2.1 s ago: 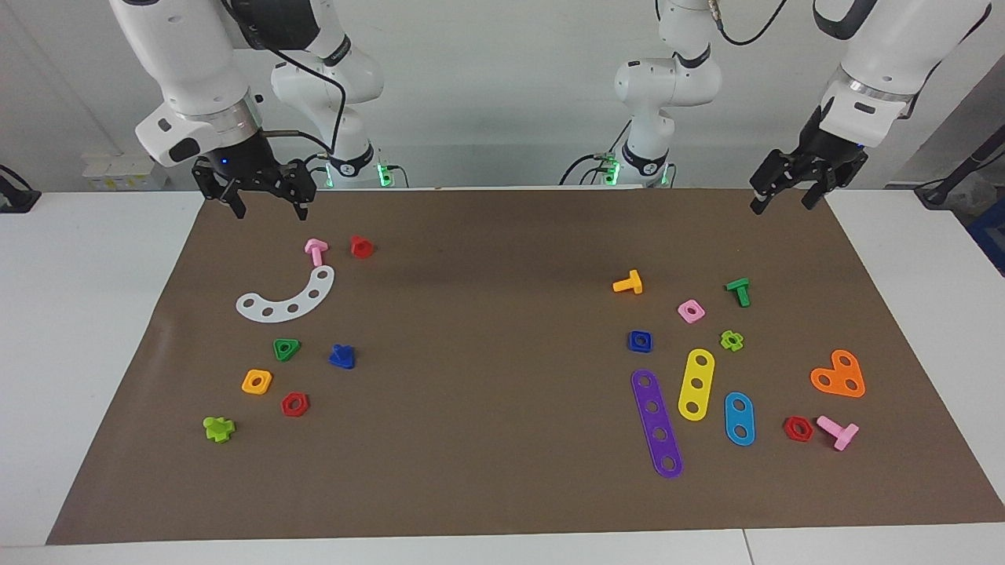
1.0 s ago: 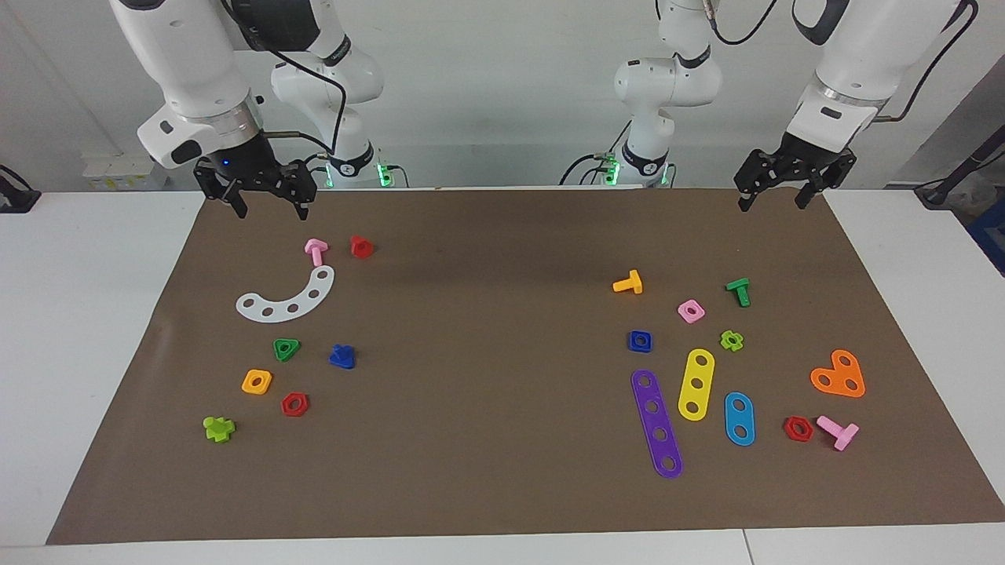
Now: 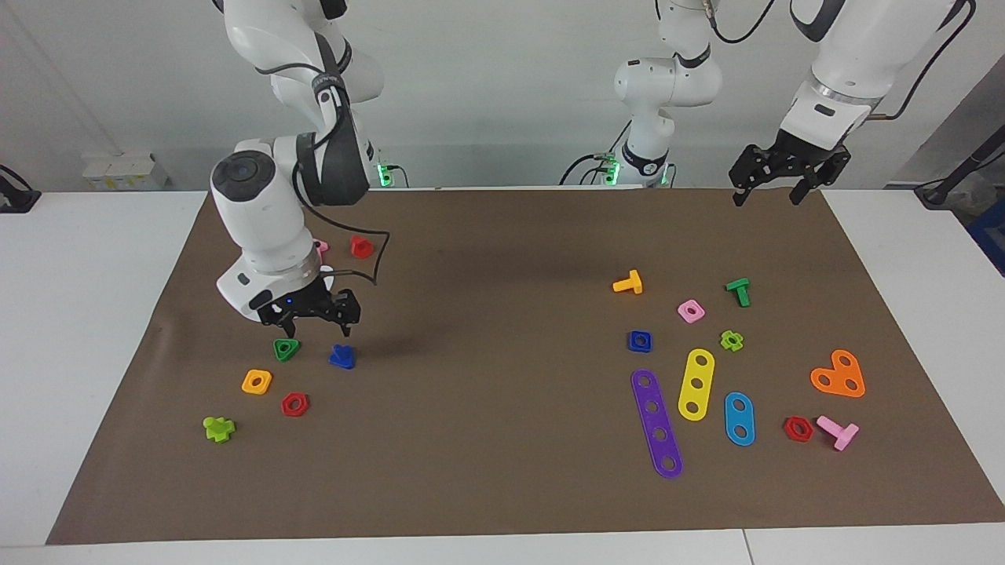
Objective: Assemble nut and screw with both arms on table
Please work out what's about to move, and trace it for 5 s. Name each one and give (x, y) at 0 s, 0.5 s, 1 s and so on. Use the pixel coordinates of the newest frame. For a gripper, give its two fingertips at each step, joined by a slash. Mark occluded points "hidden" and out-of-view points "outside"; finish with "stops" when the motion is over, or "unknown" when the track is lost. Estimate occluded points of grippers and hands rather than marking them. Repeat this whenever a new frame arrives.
blue screw: (342, 356) (342, 356) (342, 356) (342, 357) (342, 358) (365, 351) (456, 324) (485, 312) (496, 309) stops
robot's left gripper: (742, 200)/(795, 198) (734, 200)/(787, 199) (714, 210)/(765, 213) (676, 253)/(725, 258) (655, 290)/(700, 294) (638, 309)/(679, 313) (628, 332)/(665, 335) (625, 334)/(660, 338) (625, 337)/(658, 342) stops
robot's right gripper: (293, 332)/(344, 331) (313, 352)/(356, 352) (319, 351)/(354, 350) (322, 355)/(353, 355) (333, 356)/(346, 356) (367, 348)/(376, 348) (452, 322)/(461, 323) (485, 308)/(494, 310) (488, 308)/(505, 310) (454, 304)/(497, 311) (376, 281)/(425, 284)

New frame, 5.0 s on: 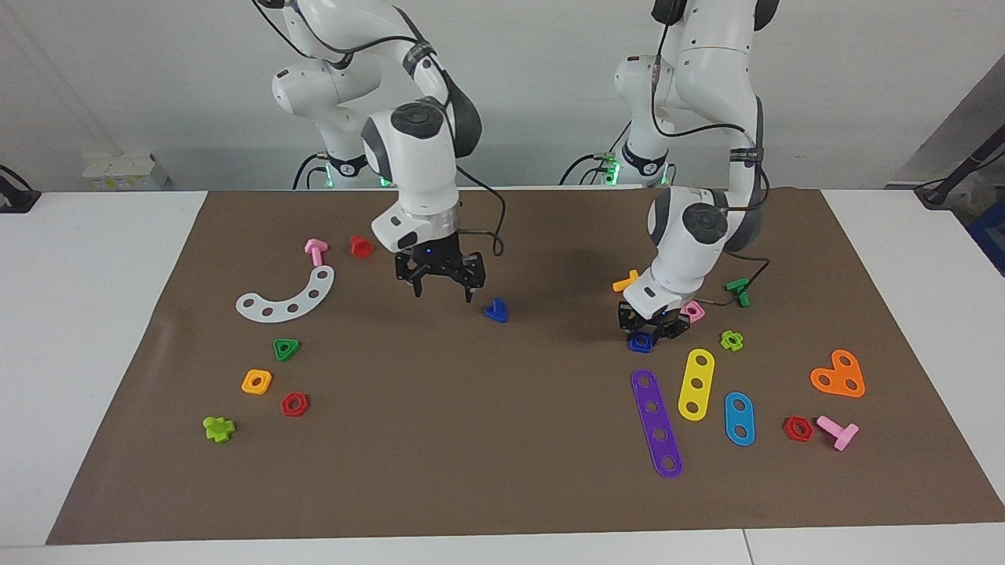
blue square nut: (639, 341) (606, 331) (541, 313) (505, 303) (501, 306) (499, 306) (499, 306) (498, 308) (497, 309) (503, 311) (506, 312)
robot's left gripper: (631, 338)/(651, 342) (588, 326)/(609, 327) (513, 302)/(534, 304) (493, 301)/(514, 302) (488, 303)/(509, 304) (488, 303)/(509, 304) (489, 304)/(509, 305) (486, 304)/(506, 306) (491, 310)/(511, 310) stops
robot's right gripper: (378, 281)/(426, 285) (268, 244)/(321, 241) (237, 217)/(295, 214) (245, 211)/(303, 206) (254, 210)/(311, 207) stops

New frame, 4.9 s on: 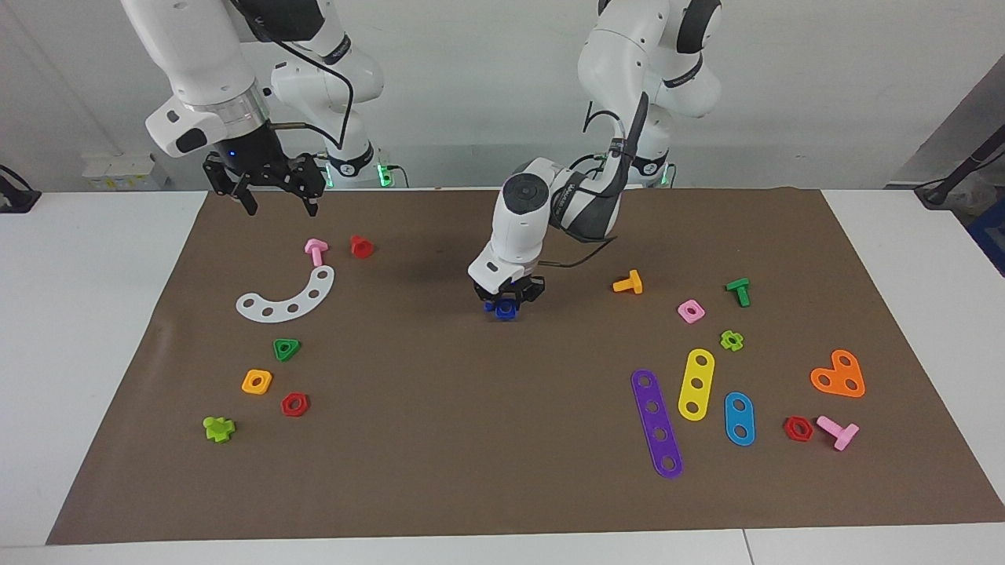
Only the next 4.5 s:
blue square nut: (506, 311) (503, 308) (497, 297) stops
robot's left gripper: (496, 311)/(517, 311) (494, 299)/(515, 299) (482, 291)/(503, 291) (483, 292)/(503, 291) (479, 294)/(508, 293) (509, 307)/(552, 301) (643, 293)/(686, 287) (706, 240)/(756, 232) (722, 216)/(774, 208) (725, 214)/(778, 209)

